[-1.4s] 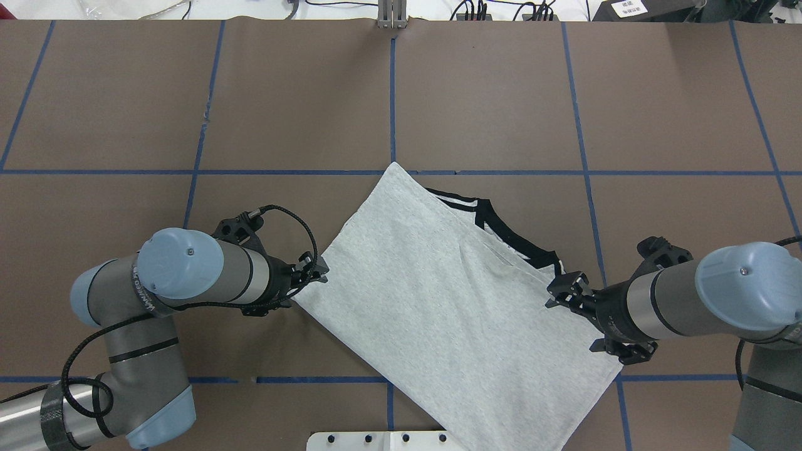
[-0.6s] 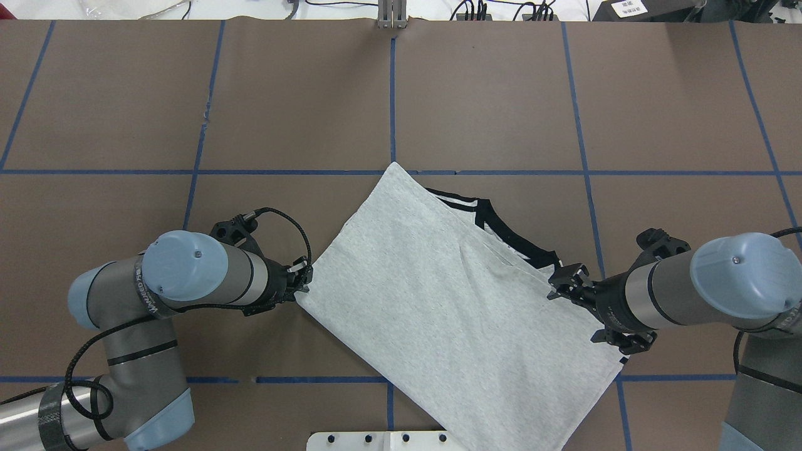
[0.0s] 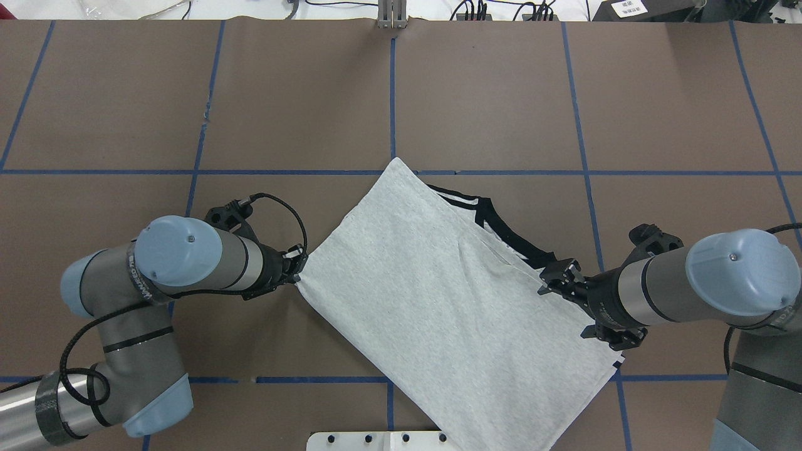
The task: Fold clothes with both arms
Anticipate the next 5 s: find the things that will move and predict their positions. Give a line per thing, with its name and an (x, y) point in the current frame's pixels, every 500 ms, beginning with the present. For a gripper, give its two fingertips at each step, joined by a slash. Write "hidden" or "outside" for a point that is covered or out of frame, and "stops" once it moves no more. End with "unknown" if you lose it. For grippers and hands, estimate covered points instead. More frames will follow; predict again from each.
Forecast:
gray shirt with black stripes: (455, 311) (428, 273) (402, 236) (386, 215) (386, 215) (386, 215) (386, 215) (386, 215) (386, 215) (387, 217) (390, 222)
robot's left gripper: (297, 279)/(297, 279) (294, 194)/(294, 194) (313, 103)/(314, 103) (323, 80)/(325, 78) (296, 89)/(310, 78) (287, 98)/(302, 87) (279, 102)/(294, 91) (273, 105)/(289, 93) (265, 109)/(280, 97) (264, 108)/(279, 97) (256, 140)/(273, 127)
robot's right gripper: (543, 291)/(582, 331) (538, 283)/(577, 323) (542, 267)/(579, 308) (529, 256)/(565, 295) (475, 259)/(510, 297) (427, 289)/(460, 328) (426, 310)/(457, 348) (428, 310)/(457, 347) (430, 314)/(452, 342) (439, 324)/(441, 327) (448, 321)/(450, 325)

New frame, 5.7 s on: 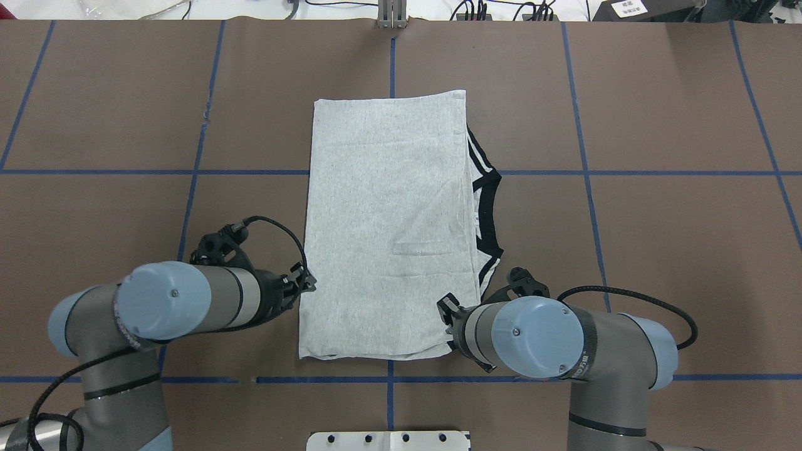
gray shirt with black stripes: (395, 228) (395, 228) (395, 229) (397, 244) (403, 272) (405, 270) (405, 248) (405, 225) (400, 215) (395, 209) (392, 207)
robot's left gripper: (292, 301)/(312, 286) (295, 342)/(317, 326) (303, 344)/(309, 339) (313, 353)/(314, 353) (324, 380)/(325, 380) (321, 346)/(321, 345) (316, 251)/(316, 251) (318, 207)/(319, 207) (317, 182)/(318, 182) (289, 135)/(298, 131) (253, 101)/(278, 91)
robot's right gripper: (452, 330)/(454, 333) (451, 330)/(453, 333) (451, 329)/(453, 333) (459, 336)/(461, 340) (465, 374)/(467, 378) (475, 338)/(477, 342) (463, 263)/(465, 267) (456, 214)/(459, 218) (450, 193)/(452, 197) (463, 150)/(472, 160) (504, 96)/(539, 123)

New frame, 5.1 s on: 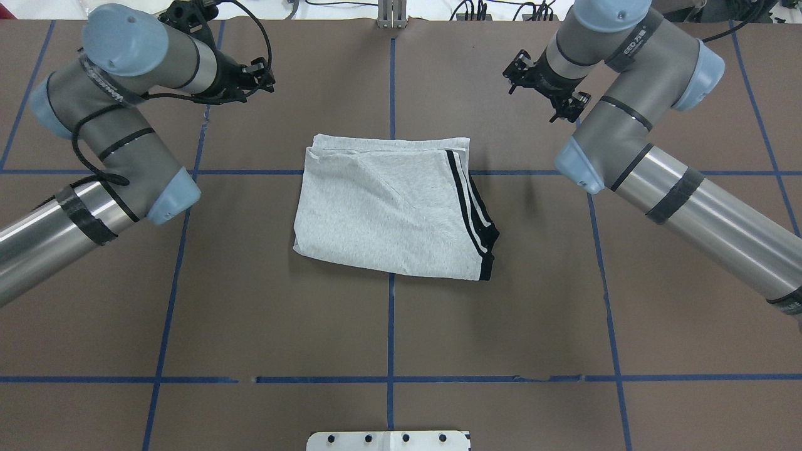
robot's left gripper: (246, 98)/(271, 89) (154, 75)/(180, 77) (27, 47)/(54, 55) outside outside outside outside outside outside outside outside
robot's right gripper: (514, 93)/(551, 118) (599, 76)/(642, 94) (711, 82)/(760, 89) (786, 123)/outside outside outside (796, 149)/outside (786, 148)/outside (785, 152)/outside stops

